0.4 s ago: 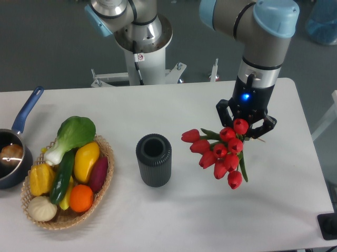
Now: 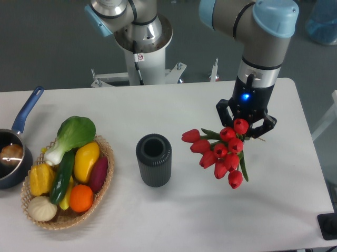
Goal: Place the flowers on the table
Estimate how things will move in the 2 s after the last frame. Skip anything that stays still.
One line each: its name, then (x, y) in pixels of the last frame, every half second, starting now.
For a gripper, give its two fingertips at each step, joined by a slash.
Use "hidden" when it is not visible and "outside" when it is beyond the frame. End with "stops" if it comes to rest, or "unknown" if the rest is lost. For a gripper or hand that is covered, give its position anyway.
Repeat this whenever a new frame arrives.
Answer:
red tulip bouquet: (223, 150) (216, 154) (211, 160) (207, 166) (206, 176)
gripper: (242, 145)/(232, 141) (237, 148)/(227, 144) (230, 152)/(222, 148) (226, 155)/(215, 148) (229, 158)/(203, 141)

